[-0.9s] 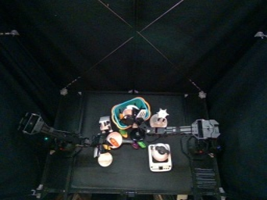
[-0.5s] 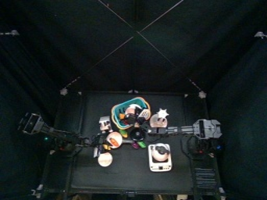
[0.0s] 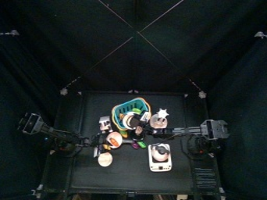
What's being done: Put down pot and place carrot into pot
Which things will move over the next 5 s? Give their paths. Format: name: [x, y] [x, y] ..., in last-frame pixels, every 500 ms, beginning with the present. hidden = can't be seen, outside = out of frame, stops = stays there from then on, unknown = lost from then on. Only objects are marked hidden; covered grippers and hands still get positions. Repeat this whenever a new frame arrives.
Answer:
pink toy pot with white interior: [131, 120] [130, 132] [129, 149] [130, 159] [126, 161] stops
robot's left gripper: [110, 148] [109, 147] [108, 147] [108, 147] [108, 147] [108, 147] [108, 147] [108, 147] [108, 147] [107, 147] [104, 147]
robot's right gripper: [134, 117] [134, 125] [132, 141] [132, 150] [127, 154] [126, 155] [131, 147] [131, 140] [137, 141] [132, 142] [119, 144]

